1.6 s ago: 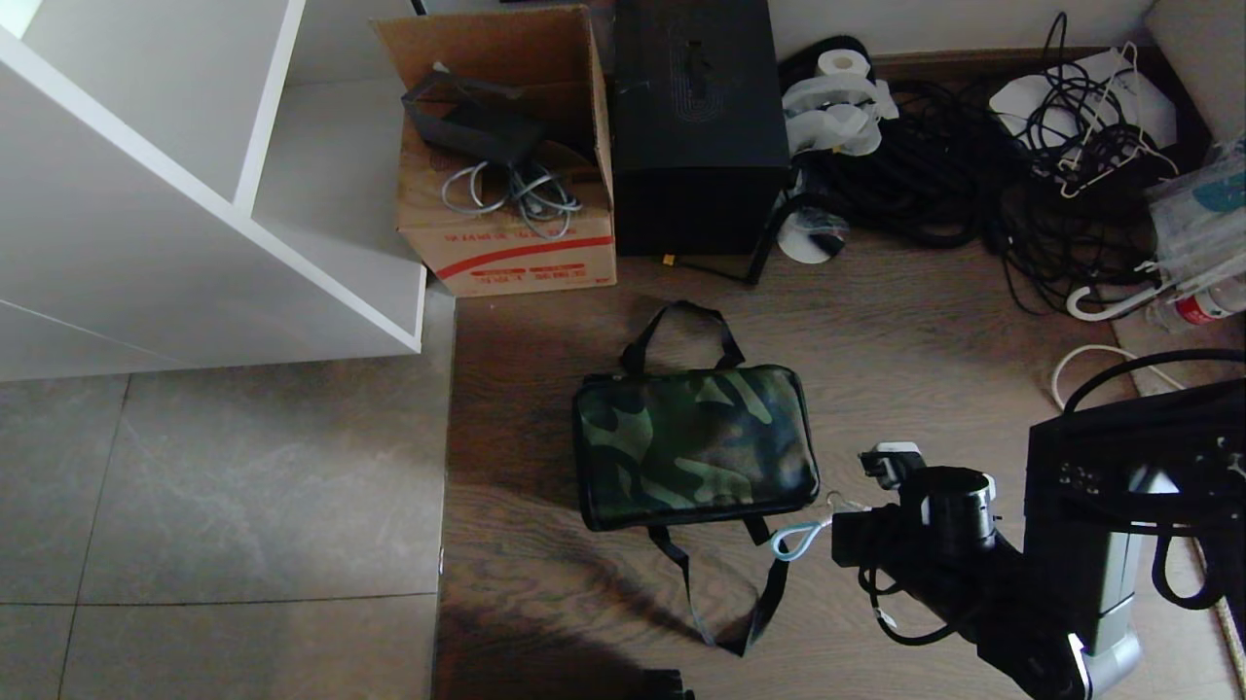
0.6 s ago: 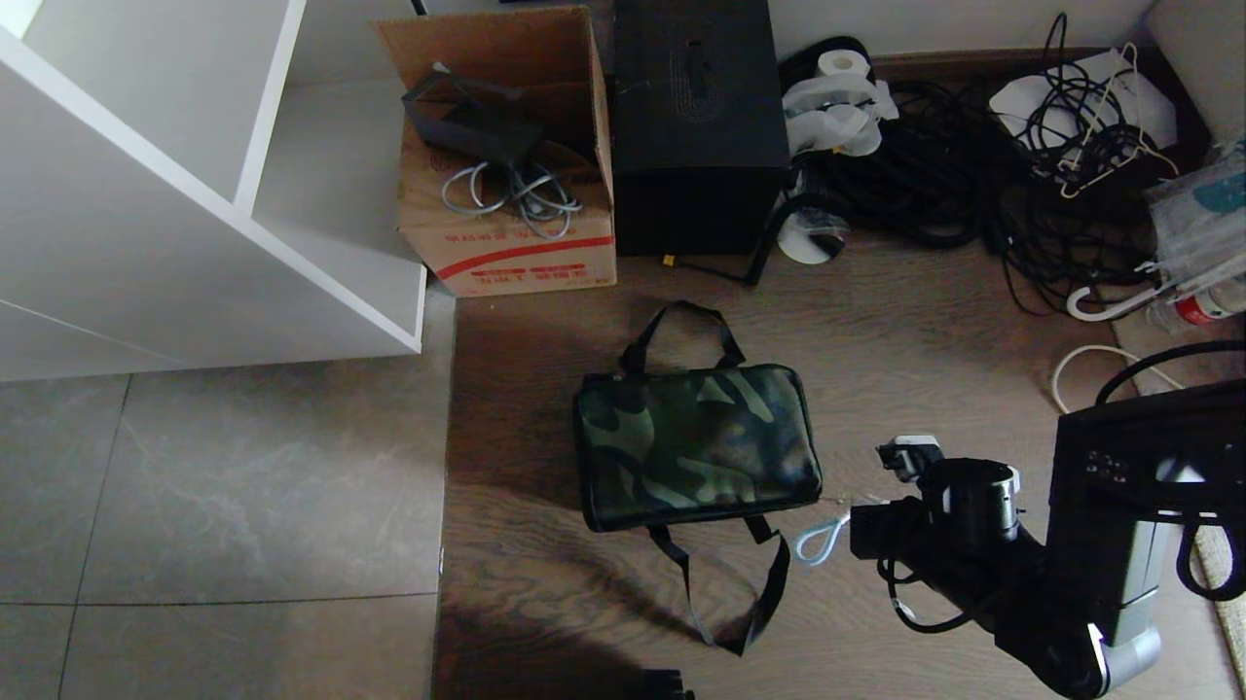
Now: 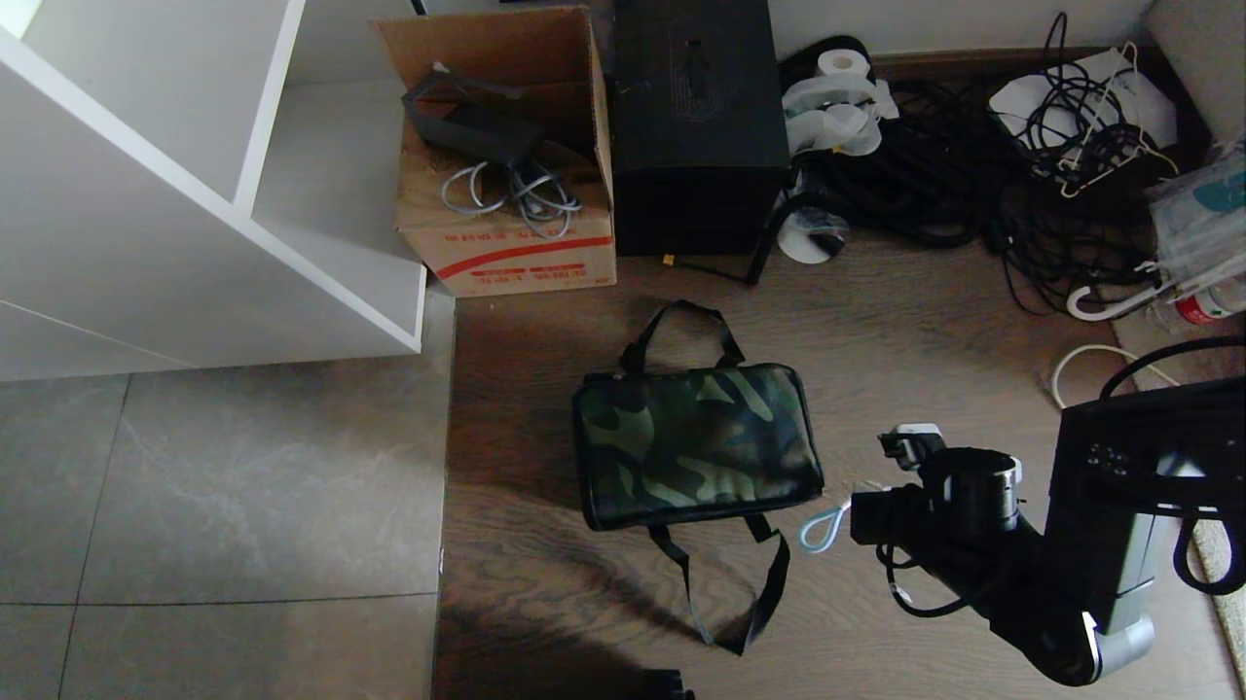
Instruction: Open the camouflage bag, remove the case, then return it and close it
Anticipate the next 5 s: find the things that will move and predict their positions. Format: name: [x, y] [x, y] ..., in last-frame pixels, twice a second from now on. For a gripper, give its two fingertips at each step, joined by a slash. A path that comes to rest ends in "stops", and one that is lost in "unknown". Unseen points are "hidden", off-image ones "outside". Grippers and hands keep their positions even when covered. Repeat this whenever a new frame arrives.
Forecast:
robot's right gripper: [862, 472]/[865, 471] [857, 453]/[859, 453] [852, 435]/[854, 435] [847, 421]/[849, 421] [841, 411]/[843, 411] [835, 396]/[837, 396] [830, 375]/[831, 375] [823, 364]/[825, 364] [819, 357]/[821, 357] [818, 347]/[819, 347] [814, 333]/[816, 333]

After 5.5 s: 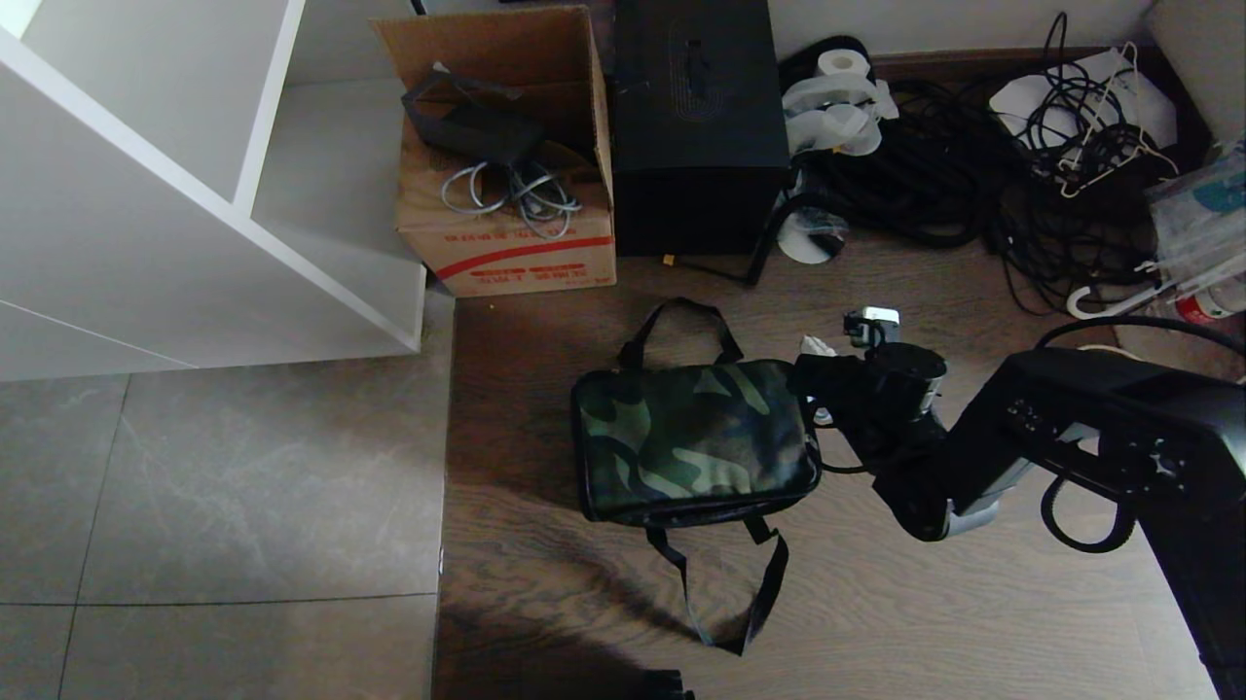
robot's right gripper: [812, 327]/[813, 328] [802, 342]/[820, 343] [794, 360]/[843, 362] [810, 430]/[876, 431] [786, 470]/[855, 472] [739, 460]/[805, 467] [736, 466]/[801, 474] [735, 445]/[780, 455] [766, 437]/[769, 437] [780, 396]/[782, 396] [765, 354]/[801, 360]

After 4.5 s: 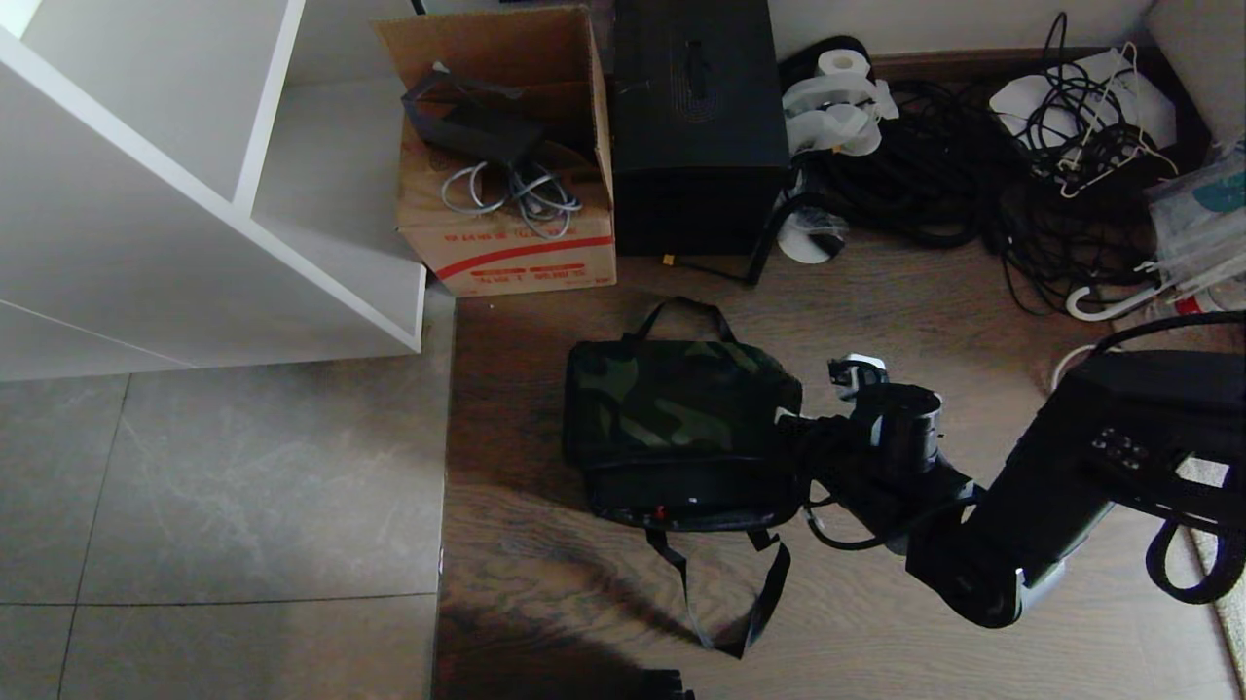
camouflage bag: [685, 436] [686, 434] [687, 433] [687, 432] [687, 431] [689, 427] [687, 408] [690, 416] stops
robot's right gripper: [779, 399]/[781, 399] [766, 358]/[801, 364] [743, 301]/[799, 314] [724, 284]/[790, 292] [725, 291]/[794, 297] [746, 274]/[793, 276] [786, 236]/[788, 236] [782, 246]/[783, 246] [804, 283]/[806, 283] [832, 382]/[834, 382] [833, 391]/[834, 391]

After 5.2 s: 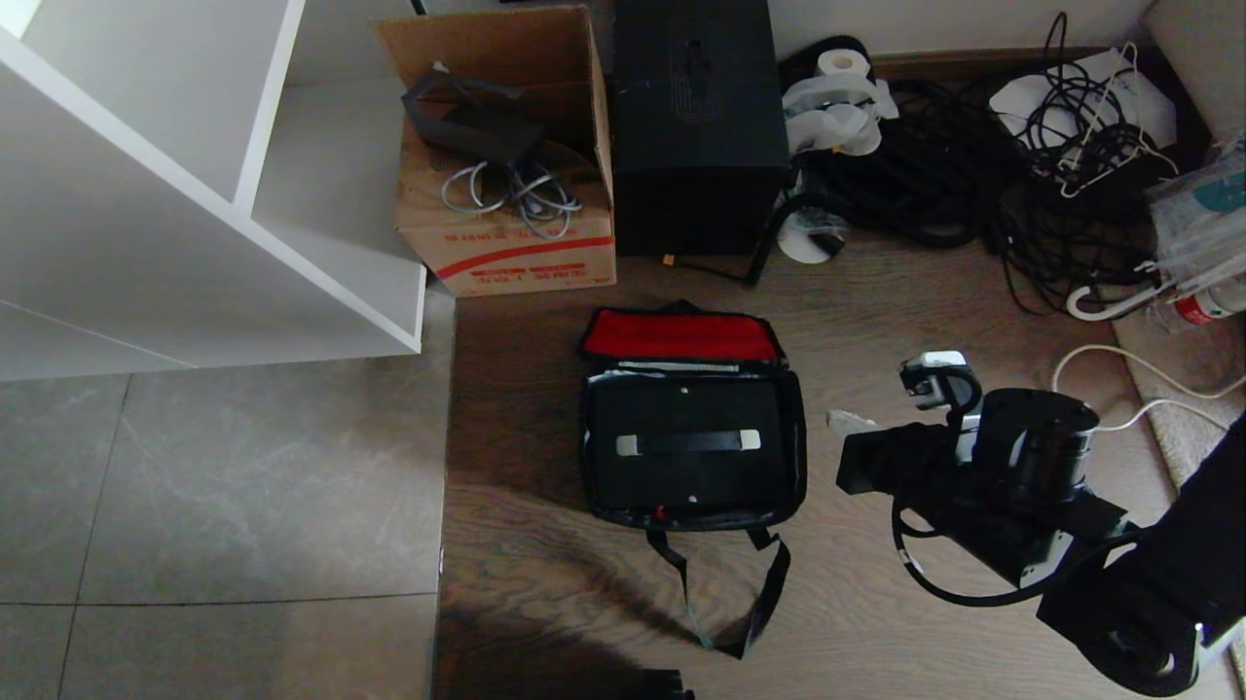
camouflage bag: [691, 418] [692, 412] [693, 405] [693, 401] [693, 401] [693, 383] [693, 373] stops
robot's right gripper: [832, 398]/[834, 397] [829, 396]/[830, 396] [829, 394]/[830, 394] [828, 388]/[830, 388] [828, 387]/[830, 386] [826, 388]/[828, 388] [826, 387]/[828, 387] [822, 393]/[824, 393] [850, 420]/[852, 420] [950, 452]/[952, 451] [988, 482]/[990, 482]

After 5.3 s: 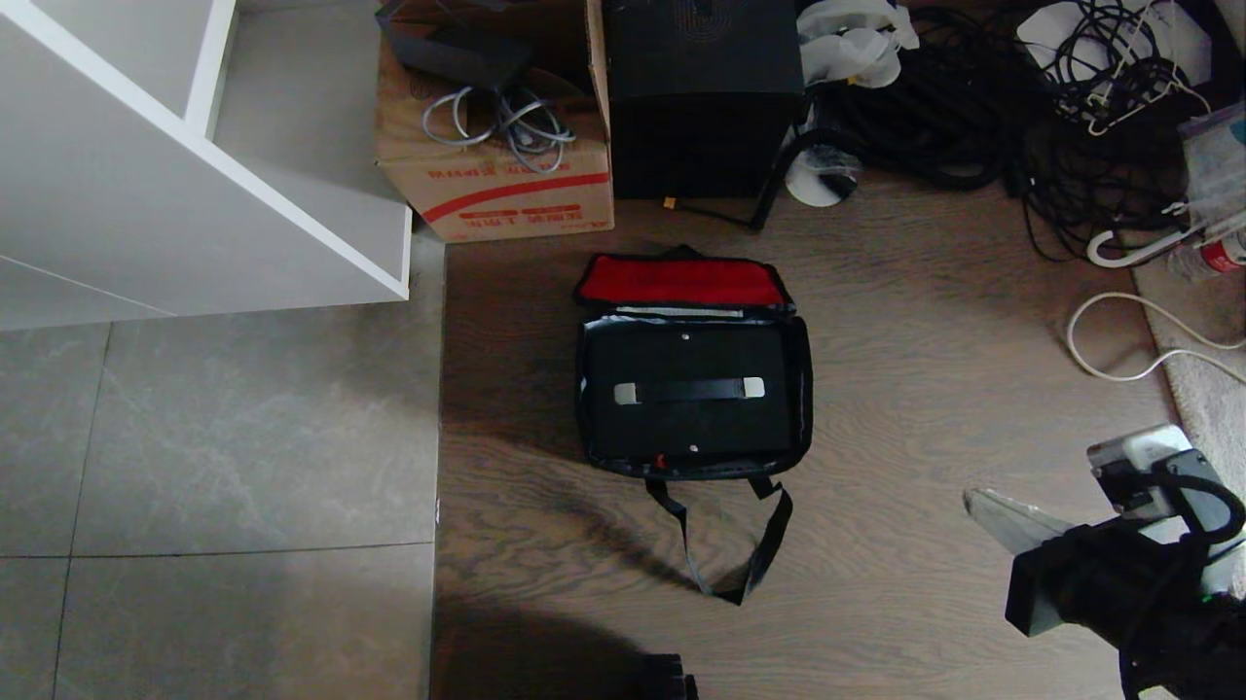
robot's right gripper: [970, 469]/[972, 468] [947, 479]/[949, 478] [941, 487]/[943, 486] [941, 490]/[943, 489] [923, 491]/[926, 490] [917, 494]/[919, 493] [896, 493]/[898, 492] [899, 487]/[902, 486] [901, 489]/[903, 489] [879, 489]/[881, 489] [860, 512]/[862, 511]

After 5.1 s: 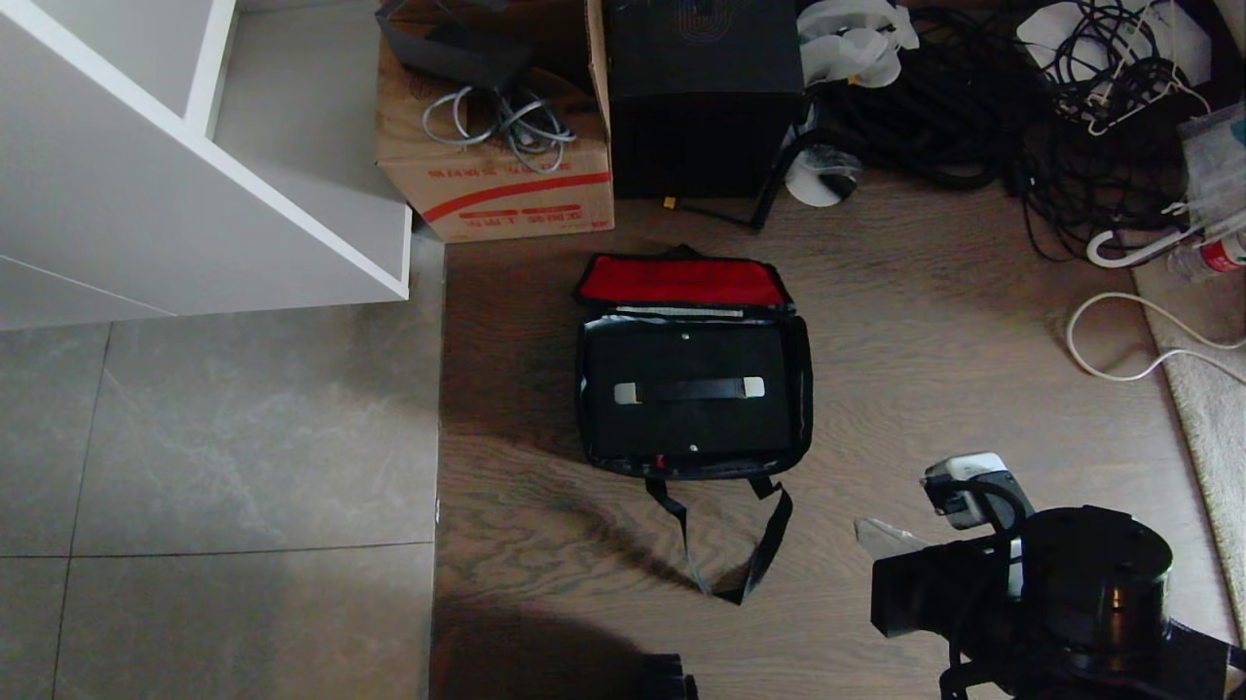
robot's right gripper: [856, 505]/[858, 505] [857, 498]/[858, 497] [838, 497]/[840, 496] [766, 468]/[768, 467] [689, 423]/[705, 413] [692, 438]/[694, 437] [681, 443]/[699, 427] [692, 438]/[693, 437] [675, 455]/[711, 424] [667, 463]/[721, 417] [666, 461]/[729, 411]

